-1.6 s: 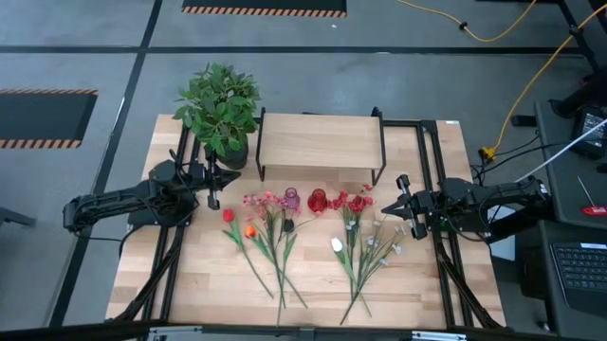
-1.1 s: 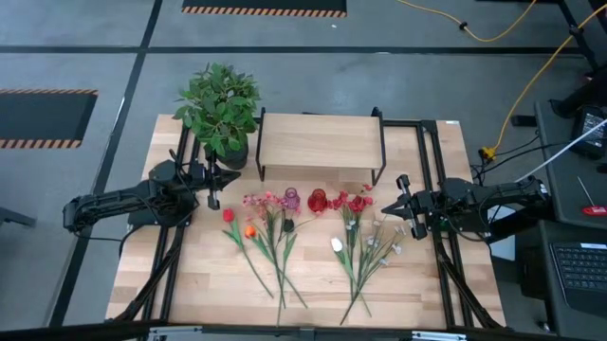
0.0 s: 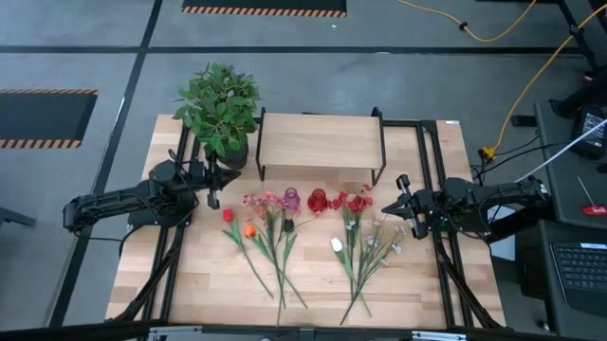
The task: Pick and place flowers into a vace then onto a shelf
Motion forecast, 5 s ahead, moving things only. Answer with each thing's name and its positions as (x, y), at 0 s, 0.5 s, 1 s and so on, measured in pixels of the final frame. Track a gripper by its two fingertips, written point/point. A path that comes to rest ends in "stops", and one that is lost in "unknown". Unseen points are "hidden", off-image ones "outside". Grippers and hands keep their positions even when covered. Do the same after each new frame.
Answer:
robot's left gripper: (241, 173)/(241, 173) (241, 179)/(241, 179) (244, 182)/(244, 182) (249, 187)/(249, 187) stops
robot's right gripper: (383, 212)/(383, 211) (381, 203)/(381, 203) (377, 203)/(377, 203) (364, 209)/(364, 209) (358, 237)/(358, 237) (358, 260)/(358, 260) (353, 259)/(353, 258) (350, 260)/(354, 254) (347, 267)/(354, 256) stops

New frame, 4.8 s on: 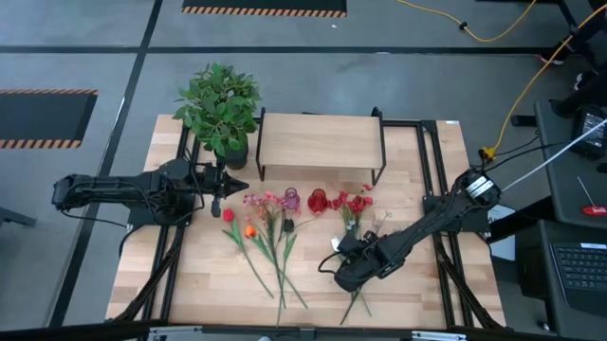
white tulip: (347, 268) (347, 268) (347, 268) (347, 268) (347, 268) (345, 264) (344, 260) (343, 236) (342, 219) (342, 207) (342, 196)
robot's right gripper: (344, 265)/(351, 255) (340, 268)/(348, 258) (339, 263)/(346, 255) (340, 263)/(346, 256) (340, 262)/(346, 255) (343, 258)/(344, 257) (335, 259)/(336, 259) (333, 237)/(333, 237) (335, 222)/(335, 222) (335, 215)/(335, 214) (334, 205)/(334, 205)

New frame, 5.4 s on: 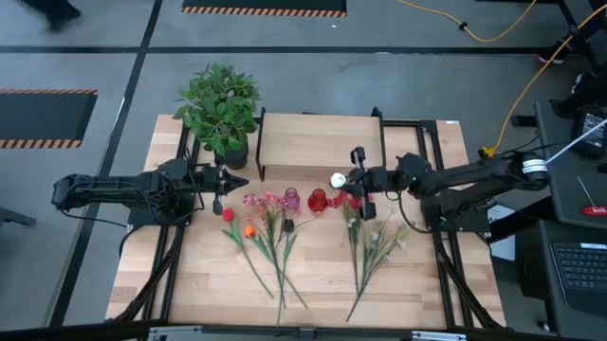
white tulip: (341, 188) (331, 188) (320, 188) (316, 188) (315, 185) (303, 186) stops
robot's left gripper: (249, 182)/(249, 182) (249, 182)/(249, 182) (249, 182)/(249, 182) (249, 181)/(249, 181) (249, 181)/(249, 181) (249, 181)/(249, 181) (249, 178)/(249, 178) (249, 182)/(249, 182) (249, 182)/(249, 182) (250, 186)/(250, 186) (252, 199)/(252, 199)
robot's right gripper: (331, 186)/(331, 186) (318, 187)/(318, 187) (313, 187)/(313, 187) (312, 187)/(312, 186) (312, 186)/(313, 183) (313, 188)/(313, 179) (321, 187)/(322, 175) (332, 194)/(332, 185) (333, 202)/(333, 201) stops

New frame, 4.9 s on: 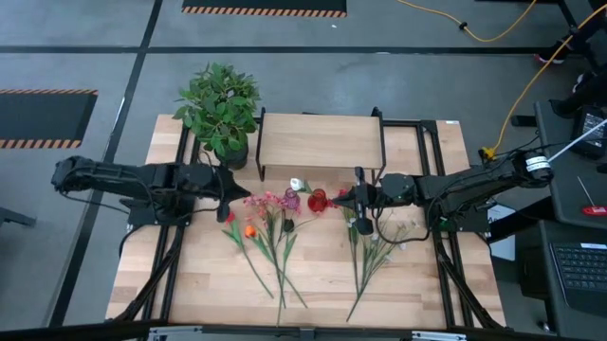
pink blossom stem: (272, 227) (272, 227) (272, 227) (272, 227) (272, 227) (272, 227) (272, 227) (271, 227) (271, 228) (267, 223) (259, 217)
robot's left gripper: (251, 195)/(251, 195) (260, 208)/(260, 208) (261, 225)/(261, 225) (266, 233)/(266, 233) (273, 233)/(273, 233) (272, 231)/(273, 232) (270, 228)/(277, 232) (264, 237)/(273, 240) (269, 237)/(273, 239) (265, 234)/(265, 234) (251, 226)/(251, 226)

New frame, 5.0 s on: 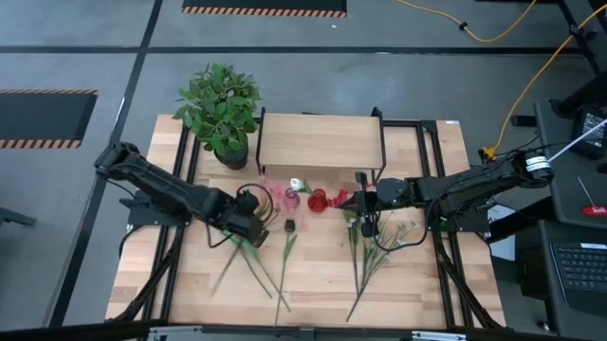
pink blossom stem: (259, 217) (268, 228) (297, 251) (304, 249) (308, 229) (318, 227) (322, 223) (322, 219) (322, 220) (326, 219) (332, 219)
orange tulip: (255, 257) (255, 257) (258, 259) (261, 255) (264, 251) stops
robot's left gripper: (251, 226)/(251, 226) (253, 232)/(253, 232) (276, 251)/(276, 251) (298, 243)/(298, 243) (305, 223)/(305, 223) (320, 232)/(320, 232) (324, 223)/(324, 223) (324, 223)/(324, 223) (324, 221)/(324, 221) (324, 222)/(323, 226) (307, 224)/(306, 231)
robot's right gripper: (339, 208)/(338, 207) (337, 207)/(337, 206) (338, 221)/(338, 221) (340, 237)/(340, 236) (339, 234)/(339, 233) (339, 234)/(339, 233) (332, 238)/(330, 228) (317, 230)/(315, 219) (317, 231)/(316, 225) (316, 228)/(316, 227) (319, 226)/(319, 225)

